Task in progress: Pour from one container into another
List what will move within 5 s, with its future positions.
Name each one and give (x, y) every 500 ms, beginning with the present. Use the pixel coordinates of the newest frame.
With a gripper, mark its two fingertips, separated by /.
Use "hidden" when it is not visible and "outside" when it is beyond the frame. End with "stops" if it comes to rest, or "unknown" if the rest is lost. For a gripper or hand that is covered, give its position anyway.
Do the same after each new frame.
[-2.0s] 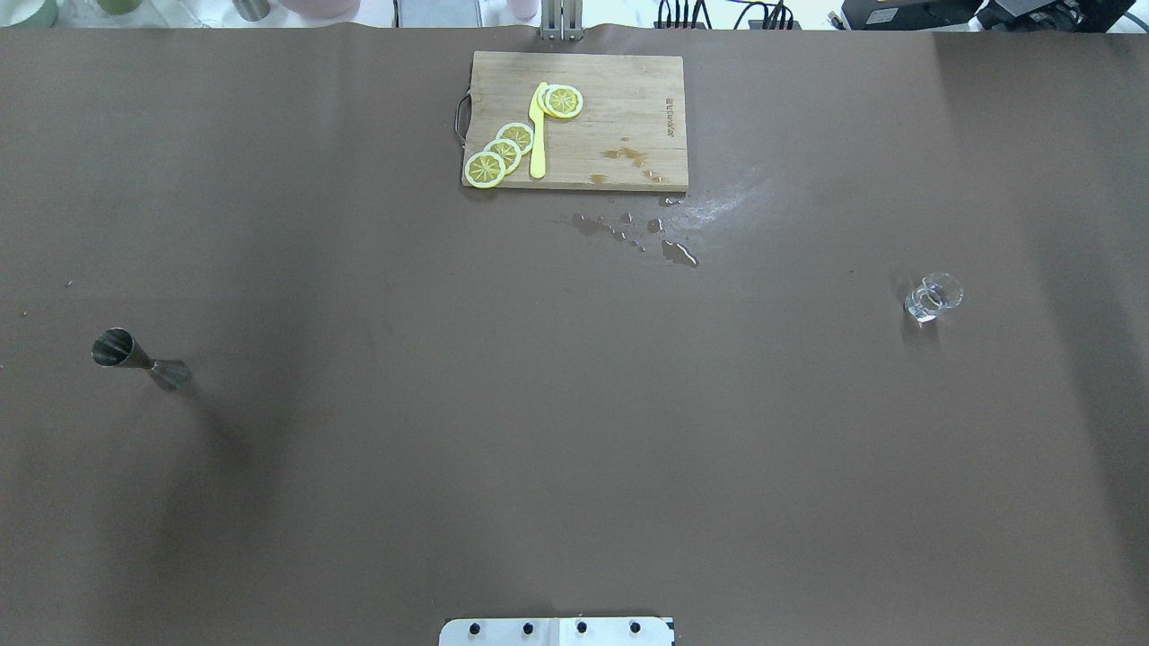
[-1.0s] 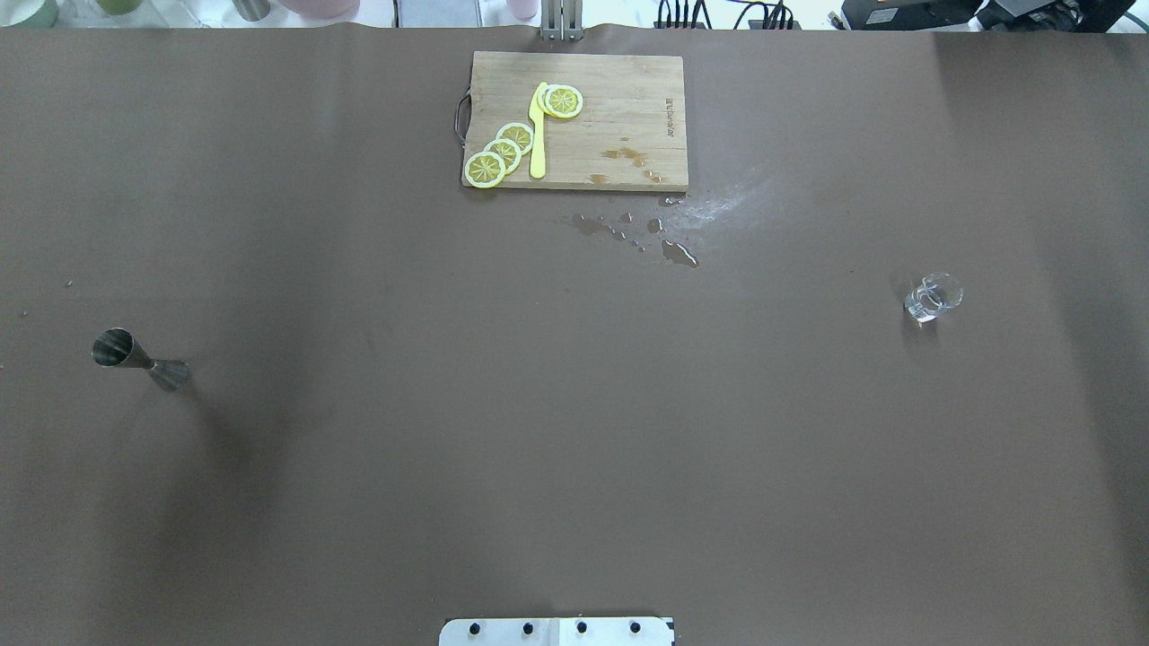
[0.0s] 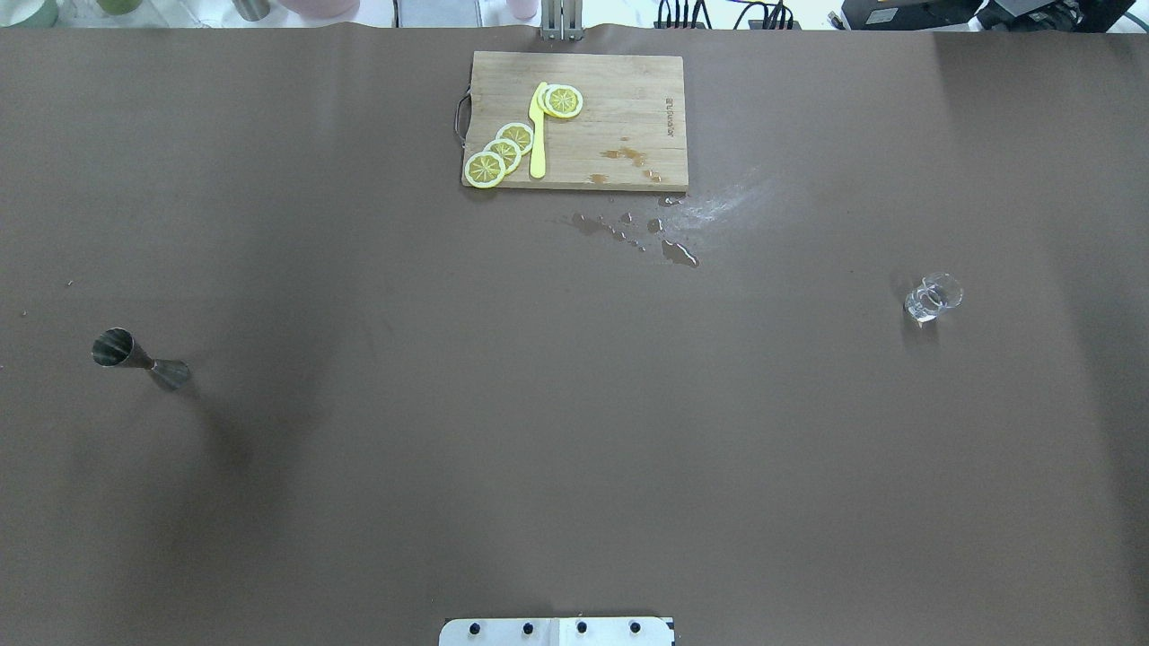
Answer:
robot's left gripper: outside outside outside outside outside outside outside outside outside outside/(23, 238) outside/(70, 250)

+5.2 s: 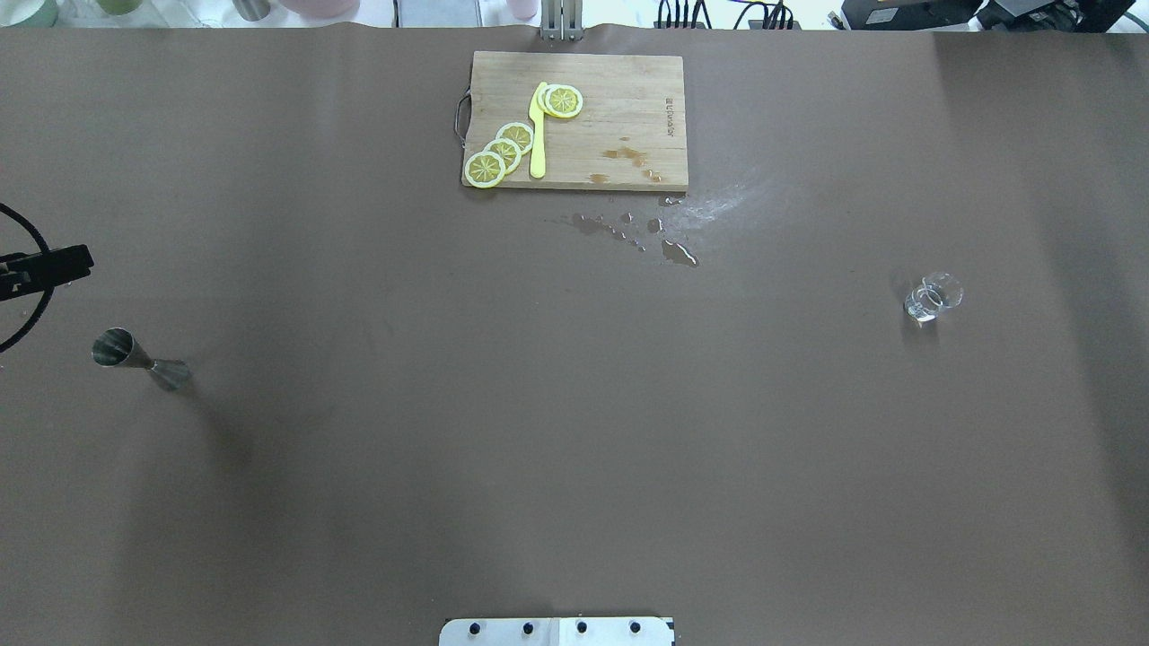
robot's left gripper: outside/(86, 258) (35, 313)/(122, 295) (44, 343)/(128, 327) (49, 358)/(129, 343) (48, 365)/(127, 354) (66, 369)/(143, 359) (91, 374)/(165, 365) (94, 378)/(167, 369) (102, 381)/(175, 372) (100, 378)/(172, 369) (97, 373)/(169, 364)
robot's right gripper: outside outside outside outside (1146, 246)/outside (1083, 249)/(1118, 200) (1011, 241)/(1049, 197) (992, 257)/(1030, 218) (955, 277)/(994, 243) (941, 293)/(981, 258) (922, 308)/(962, 271)

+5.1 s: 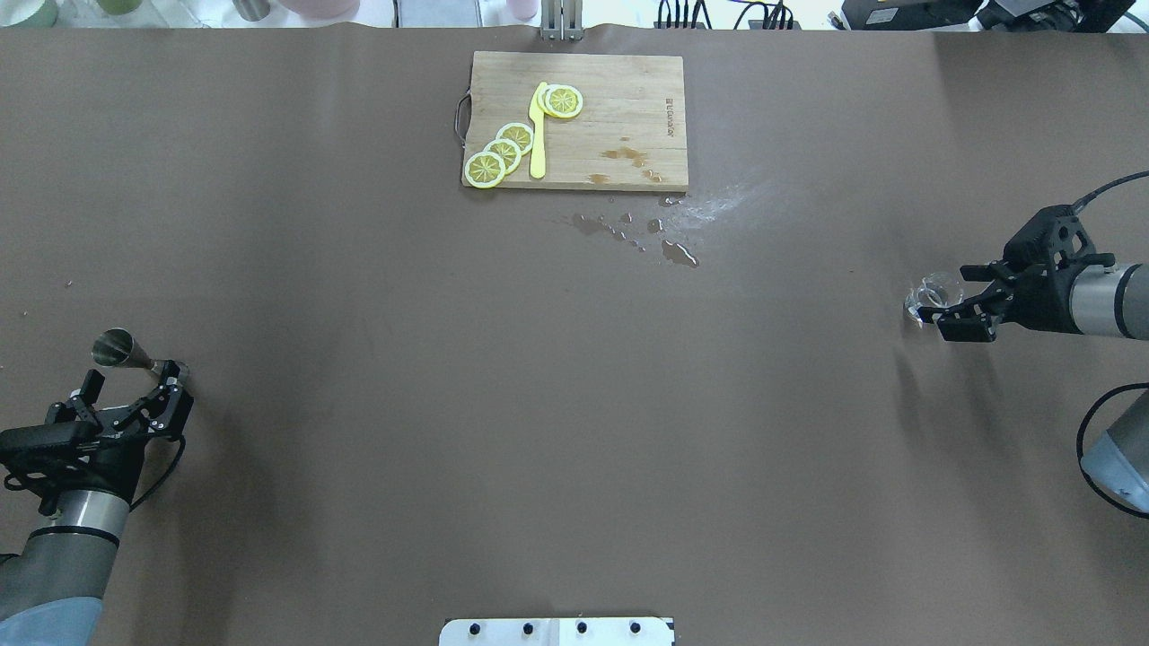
small clear glass cup: (932, 298) (932, 298) (932, 298) (932, 298) (932, 298) (932, 298) (932, 298) (932, 298) (934, 286) (934, 266) (879, 201)
robot's left gripper: (103, 372)/(174, 364) (144, 369)/(211, 363) (123, 367)/(191, 362) (125, 363)/(188, 360) (127, 360)/(183, 357) (137, 355)/(173, 353) (137, 354)/(169, 352) (136, 355)/(165, 353) (137, 353)/(165, 351) (144, 351)/(160, 350) (147, 349)/(163, 348)
robot's right gripper: (920, 310)/(959, 272) (903, 314)/(942, 276) (903, 316)/(941, 278) (897, 307)/(929, 275) (903, 306)/(932, 277) (909, 301)/(937, 272) (910, 299)/(938, 268) (909, 297)/(936, 267) (911, 290)/(931, 267) (907, 265)/(927, 243) (854, 205)/(873, 184)

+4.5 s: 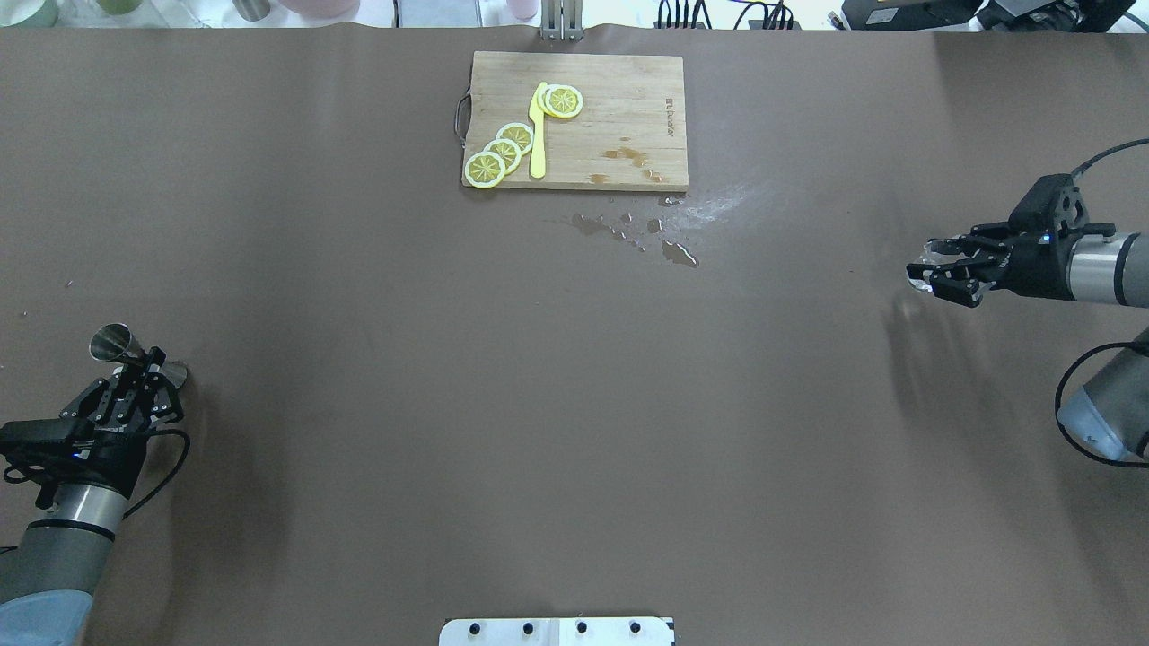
steel double-cone jigger: (136, 357) (141, 354) (170, 341) (206, 327) (255, 310) (295, 279) (367, 218) (439, 176) (505, 170) (548, 164) (582, 155)
small clear glass cup: (934, 266) (878, 200) (833, 154) (794, 115) (779, 103) (776, 101) (784, 105) (750, 121) (712, 142) (699, 162) (687, 176)
robot's left gripper: (144, 351)/(160, 350) (147, 349)/(163, 348) (165, 339)/(182, 339) (220, 319)/(236, 319) (275, 304)/(291, 305) (302, 272)/(320, 274) (368, 208)/(387, 211) (432, 171)/(451, 176) (492, 169)/(509, 175) (530, 166)/(546, 172) (565, 155)/(580, 163)
robot's right gripper: (907, 264)/(926, 242) (853, 204)/(872, 183) (810, 149)/(828, 124) (770, 120)/(787, 92) (757, 108)/(776, 78) (755, 108)/(774, 76) (762, 113)/(782, 81) (722, 132)/(741, 98) (691, 149)/(708, 111) (679, 185)/(694, 146) (670, 195)/(683, 153)

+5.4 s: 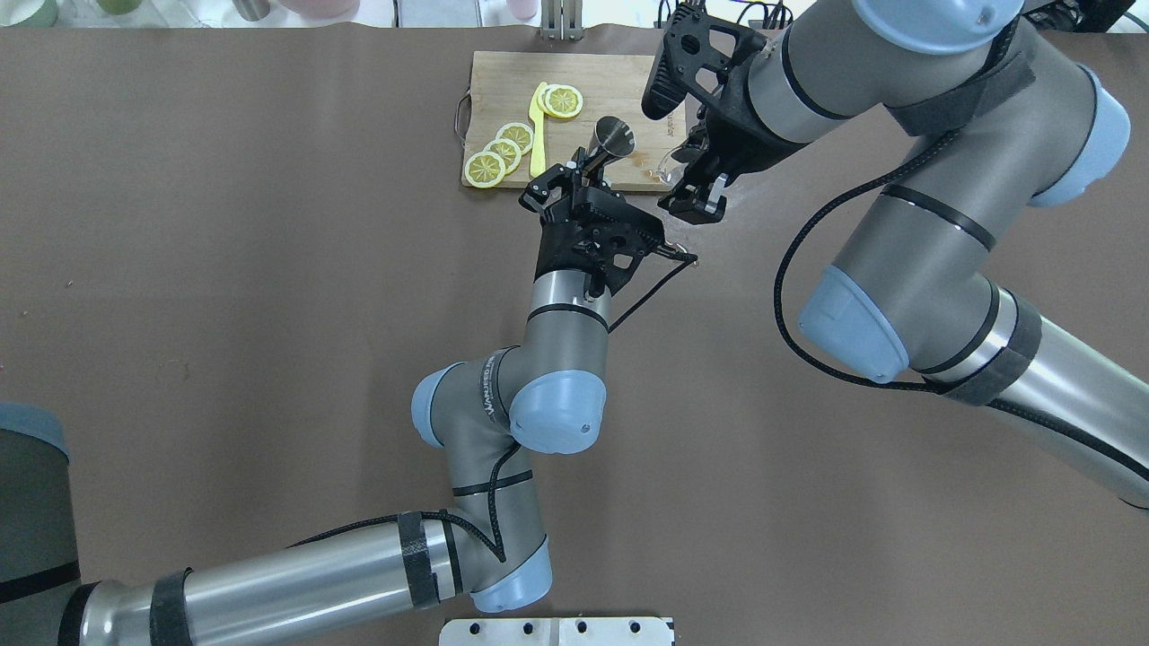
small clear glass cup: (682, 179) (703, 188) (717, 182) (715, 162) (700, 137) (680, 114) (682, 113) (677, 109) (672, 117) (670, 123) (676, 126)
robot's right gripper: (668, 200)/(680, 159) (690, 211)/(703, 171) (709, 206)/(723, 164) (696, 185)/(712, 142) (677, 153)/(694, 112) (657, 129)/(676, 91) (663, 131)/(681, 92) (657, 128)/(669, 85) (651, 138)/(659, 94) (653, 145)/(662, 102) (672, 151)/(681, 108)

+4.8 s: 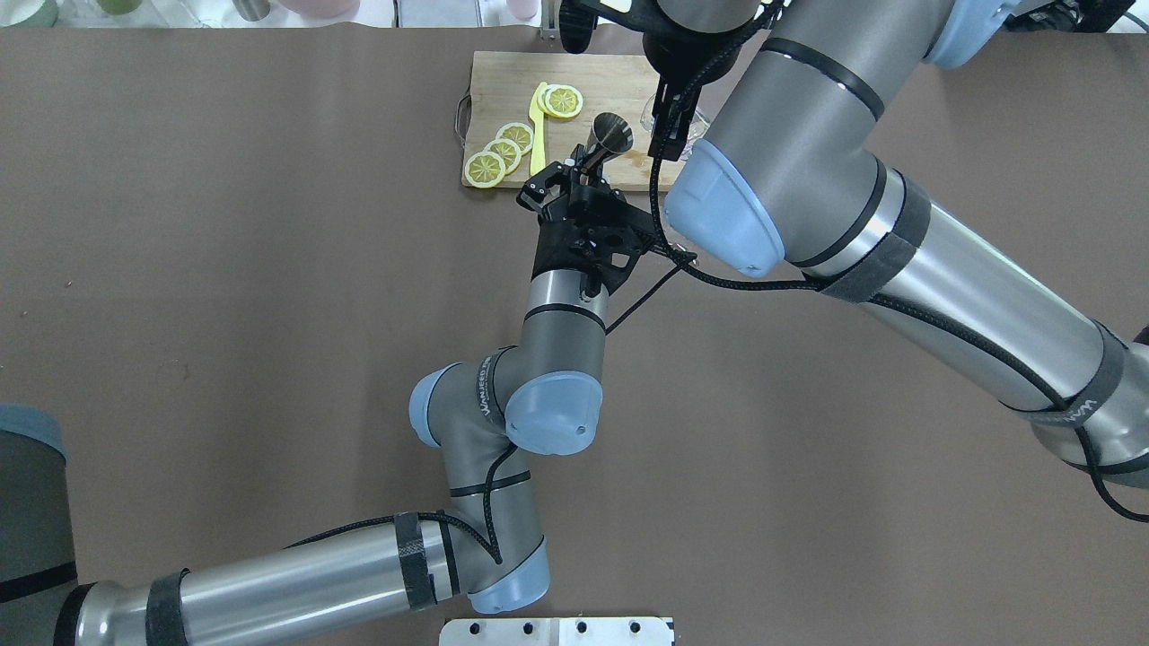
robot's right gripper: (662, 150)/(671, 107) (674, 148)/(682, 104) (663, 140)/(671, 97) (657, 137)/(665, 94) (653, 133)/(662, 90) (658, 132)/(666, 89) (663, 129)/(670, 85) (659, 130)/(666, 86) stops

